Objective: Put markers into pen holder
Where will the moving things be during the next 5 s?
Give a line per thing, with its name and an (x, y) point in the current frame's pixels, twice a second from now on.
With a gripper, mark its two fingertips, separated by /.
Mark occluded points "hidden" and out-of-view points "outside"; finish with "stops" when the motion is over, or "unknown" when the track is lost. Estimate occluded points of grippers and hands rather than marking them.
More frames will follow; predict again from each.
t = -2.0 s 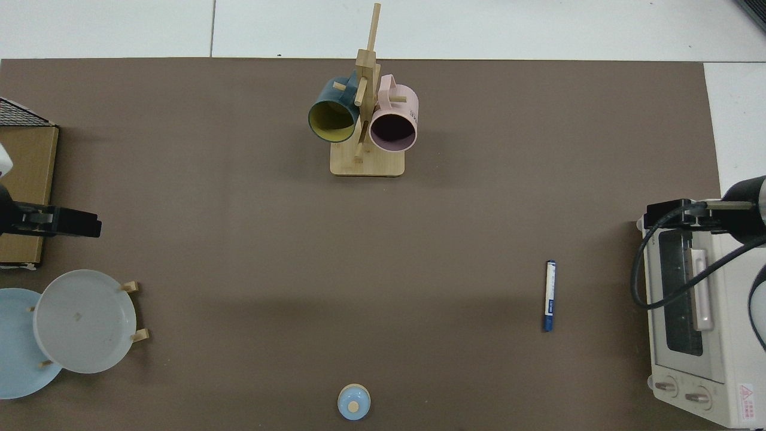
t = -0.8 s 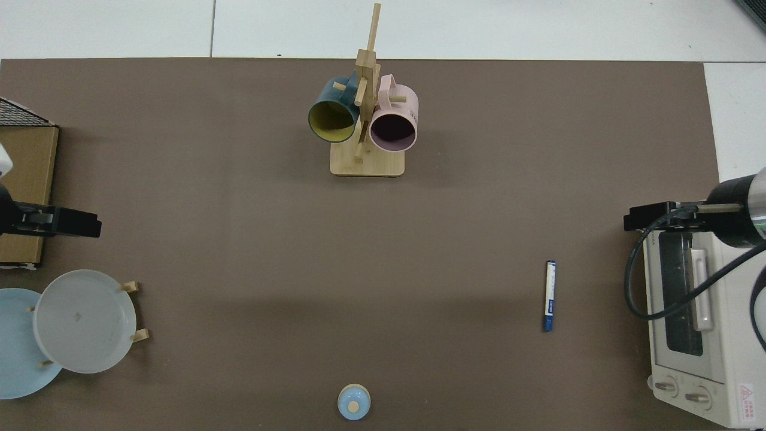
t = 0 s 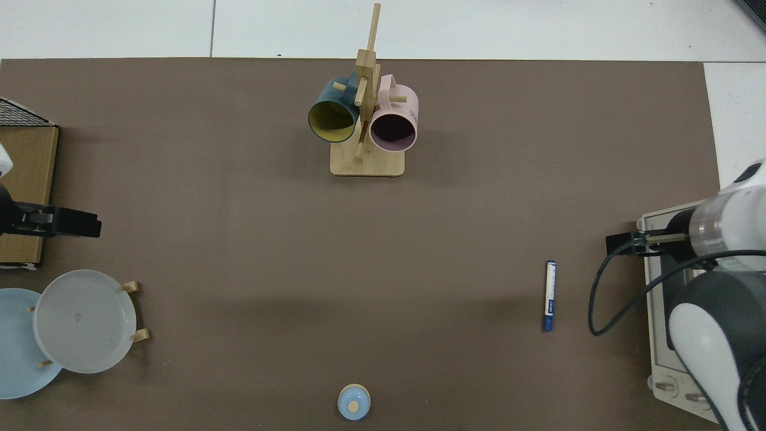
white marker with blue cap: (549, 296) (549, 296) (549, 296) (549, 296) (550, 296) (552, 296) (553, 292) (548, 273) (557, 263) (498, 281) (457, 293)
robot's left gripper: (85, 228)/(18, 224) (85, 229)/(18, 225) (93, 227)/(27, 219) (125, 236)/(63, 213) (159, 247)/(104, 211) (174, 256)/(133, 209) (182, 263)/(154, 208) (193, 263)/(181, 202) (251, 270)/(238, 208) (328, 284)/(308, 222) (356, 294)/(335, 235)
robot's right gripper: (661, 250)/(603, 252) (601, 276)/(553, 271) (578, 279)/(534, 270) (574, 287)/(531, 277) (571, 287)/(535, 278) (563, 286)/(541, 280) (552, 283)/(545, 281) (554, 263)/(547, 258) (569, 255)/(564, 247) (516, 279)/(511, 269) (470, 297)/(467, 286)

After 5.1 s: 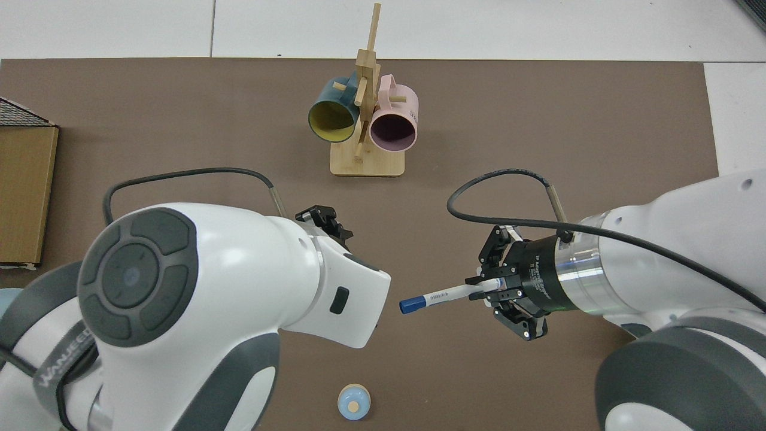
white marker with blue cap: (450, 295) (428, 296) (424, 297) (426, 300) (413, 299) (343, 282) (215, 239) (97, 214) (10, 215) hidden hidden
robot's left gripper: (363, 299)/(340, 240) (383, 331)/(357, 272) (403, 350)/(381, 291) (390, 312)/(385, 299) (391, 315)/(386, 302) (309, 297)/(303, 285) (170, 252)/(166, 241) (44, 220)/(42, 208) outside outside outside
robot's right gripper: (467, 296)/(464, 284) (442, 299)/(440, 287) (442, 300)/(440, 288) (444, 305)/(442, 293) (452, 314)/(441, 279) (558, 295)/(507, 254) (652, 243)/(590, 235) (657, 218)/(594, 215) (668, 219)/(605, 214) stops

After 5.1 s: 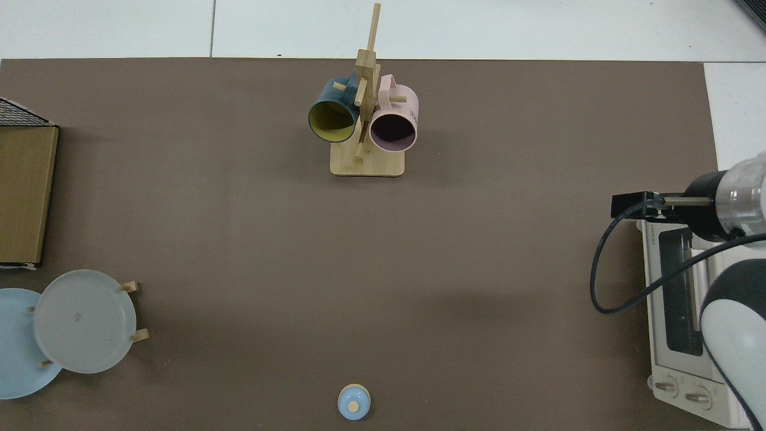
robot's left gripper: outside outside outside outside outside outside outside (38, 199)/(9, 144) (112, 222)/(59, 193) (137, 231)/(77, 216) (138, 246)/(76, 231)
robot's right gripper: (674, 219)/(611, 213) (674, 219)/(610, 213) (669, 219)/(606, 214) (669, 219)/(606, 214) (669, 219)/(606, 214) (659, 219)/(596, 216) (671, 219)/(608, 213) (678, 219)/(615, 212) (678, 219)/(615, 212) (678, 219)/(615, 212) (685, 219)/(622, 211)

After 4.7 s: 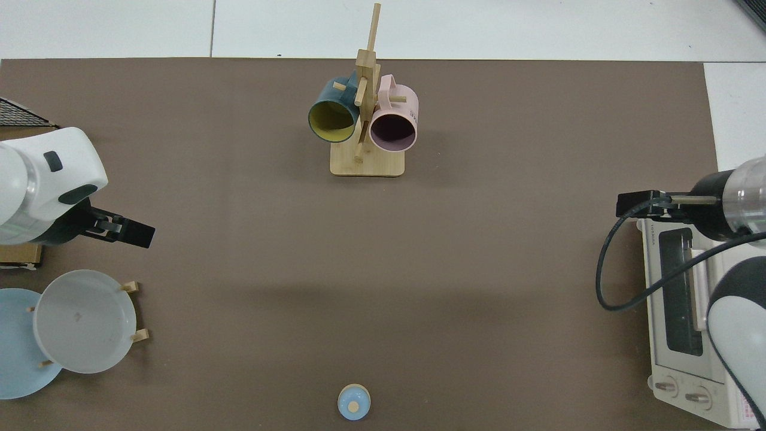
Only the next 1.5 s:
robot's left gripper: (138, 239)/(76, 224) (116, 239)/(52, 226) (87, 227)/(22, 214) (92, 225)/(29, 209)
robot's right gripper: (680, 219)/(616, 212) (686, 219)/(623, 211) (696, 219)/(633, 210) (696, 219)/(633, 210)

